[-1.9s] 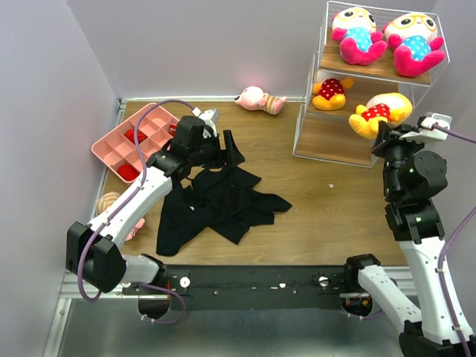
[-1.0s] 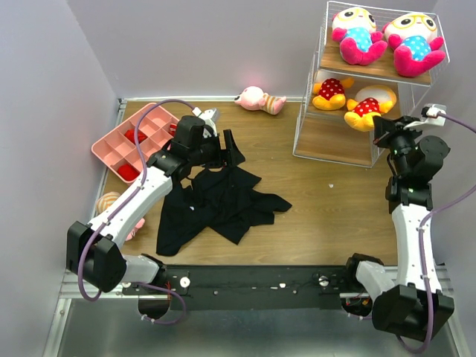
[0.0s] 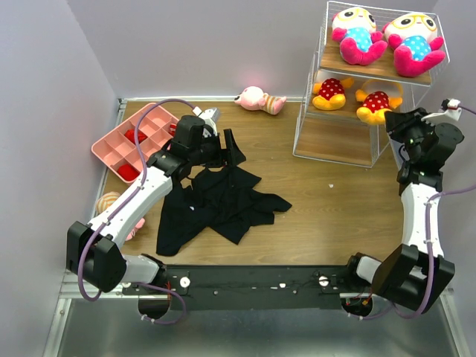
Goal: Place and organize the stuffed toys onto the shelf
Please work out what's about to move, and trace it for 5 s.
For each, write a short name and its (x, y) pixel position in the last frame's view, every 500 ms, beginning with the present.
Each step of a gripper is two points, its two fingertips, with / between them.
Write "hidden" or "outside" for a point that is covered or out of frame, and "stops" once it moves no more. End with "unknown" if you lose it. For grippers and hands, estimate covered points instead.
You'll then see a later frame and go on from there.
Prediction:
robot's left gripper: (227, 159)/(245, 158) (227, 159)/(245, 158) (227, 159)/(245, 158) (220, 158)/(240, 156) (203, 155)/(220, 146) (226, 123)/(242, 113) (241, 109)/(253, 96) (245, 100)/(250, 94) (237, 108)/(237, 108) (241, 97)/(250, 83) (243, 104)/(250, 91)
robot's right gripper: (388, 113)/(390, 114) (386, 107)/(388, 108) (384, 104)/(389, 108) (372, 127)/(380, 134) (309, 172)/(318, 173) (302, 195)/(310, 194) (302, 195)/(310, 194) (302, 193)/(310, 193) (305, 194)/(313, 194) (305, 194)/(313, 194) (302, 190)/(310, 190)

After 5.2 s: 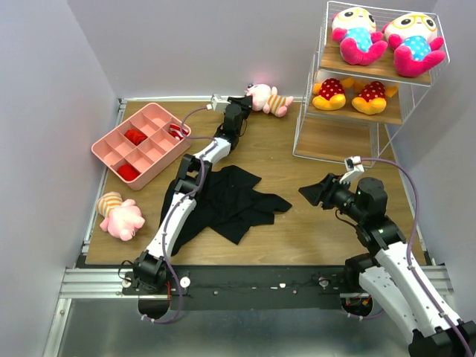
pink plush with orange striped shirt: (268, 100) (259, 106) (247, 106) (248, 161) (254, 186) (254, 185) (257, 185) (292, 185) (323, 171) (321, 154) (320, 137)
robot's left gripper: (245, 100)/(247, 96) (239, 101)/(239, 101) (227, 95)/(227, 95) (236, 143)/(236, 143) (246, 164)/(246, 164) (244, 161)/(244, 161) (240, 162)/(243, 159) (222, 154)/(234, 150) (220, 157)/(232, 152) stops
robot's right gripper: (300, 189)/(309, 189) (302, 190)/(311, 189) (300, 194)/(308, 192) (292, 204)/(298, 200) (278, 207)/(282, 202) (263, 207)/(268, 203) (265, 201)/(265, 201) (296, 202)/(296, 202) (322, 183)/(322, 183) (326, 157)/(326, 157) (318, 146)/(319, 147)

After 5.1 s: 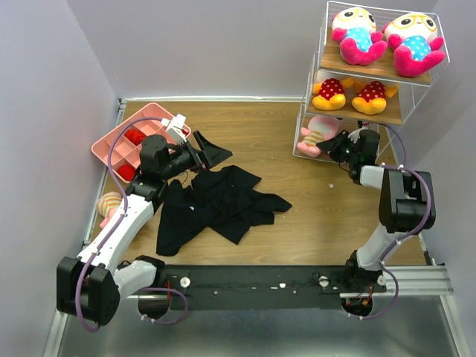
pink plush with orange striped shirt: (120, 216) (120, 216) (120, 216) (120, 216) (120, 216) (120, 216) (120, 216) (120, 216) (119, 215) (116, 211) (105, 192)
robot's left gripper: (218, 156)/(231, 152) (218, 156)/(231, 152) (218, 156)/(231, 152) (218, 155)/(230, 152) (218, 155)/(230, 152) (218, 155)/(230, 151) (178, 167)/(195, 152) (143, 201)/(156, 177) (121, 235)/(125, 210) (126, 230)/(125, 221) (111, 207)/(111, 207)
robot's right gripper: (317, 144)/(320, 146) (322, 142)/(327, 147) (328, 150)/(334, 158) (324, 164)/(327, 174) (324, 155)/(325, 157) (323, 148)/(324, 150) (321, 159)/(325, 165) (320, 179)/(327, 184) (318, 186)/(324, 190) stops

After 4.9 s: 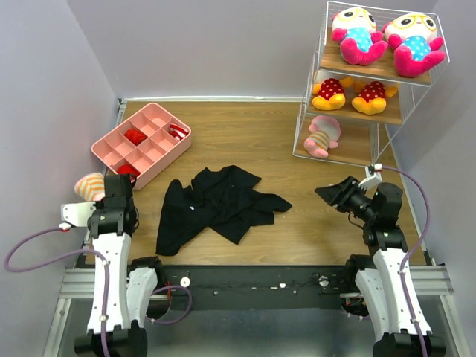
pink plush with orange striped shirt: (103, 198) (130, 162) (201, 151) (236, 171) (244, 180) (245, 181) (262, 162) (257, 166) (260, 170) (263, 167) (269, 157)
robot's left gripper: (113, 210)/(113, 210) (132, 177)/(132, 177) (186, 166)/(186, 166) (214, 178)/(214, 178) (219, 185)/(219, 185) (221, 186)/(221, 186) (201, 159)/(220, 156) (229, 155)/(242, 144) (256, 163)/(257, 162) (258, 163)/(258, 163) (262, 157)/(262, 157)
robot's right gripper: (317, 189)/(323, 192) (316, 189)/(322, 190) (313, 184)/(318, 183) (290, 178)/(294, 174) (279, 168)/(281, 166) (267, 170)/(268, 169) (285, 157)/(285, 157) (273, 169)/(273, 169) (263, 179)/(263, 179) (270, 199)/(285, 182) (288, 193)/(295, 195)

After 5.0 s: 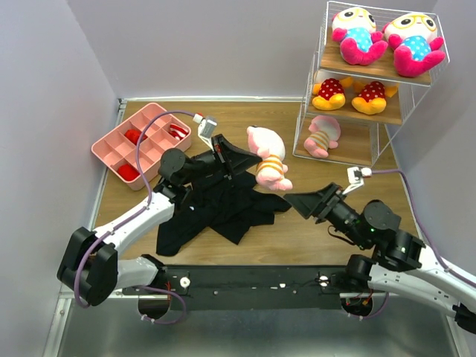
pink plush with orange striped shirt: (269, 157) (272, 158) (273, 158) (304, 163) (337, 160) (343, 160) (345, 156) (349, 143) (351, 139) (351, 141) (357, 151)
robot's left gripper: (262, 157)/(262, 157) (263, 159)/(263, 159) (266, 161)/(266, 161) (252, 148)/(266, 159) (228, 136)/(250, 146) (212, 143)/(235, 153) stops
robot's right gripper: (285, 194)/(293, 195) (286, 187)/(292, 192) (280, 184)/(280, 184) (300, 179)/(300, 179) (342, 177)/(342, 177) (348, 172)/(348, 172) (349, 166)/(349, 166) (354, 152)/(354, 152) (355, 147)/(357, 147) (354, 147)/(361, 147) (352, 147)/(365, 149)

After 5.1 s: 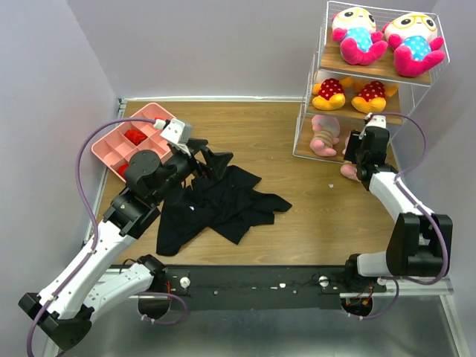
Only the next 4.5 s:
pink plush with orange striped shirt: (358, 155) (358, 155) (358, 154) (358, 152) (356, 144) (355, 141) stops
robot's left gripper: (209, 141)/(232, 153) (208, 141)/(231, 153) (209, 141)/(232, 153) (209, 141)/(232, 153) (210, 142)/(233, 154) (211, 142)/(234, 154) (212, 142)/(235, 154) (212, 142)/(235, 154) (210, 151)/(231, 165) (214, 166)/(233, 182)
robot's right gripper: (350, 150)/(364, 152) (351, 165)/(356, 174) (357, 185)/(357, 185) (357, 177)/(357, 177) (362, 159)/(362, 159) (361, 152)/(361, 153) (362, 143)/(362, 147) (354, 156)/(361, 170) (341, 169)/(360, 176) (332, 187)/(353, 185)

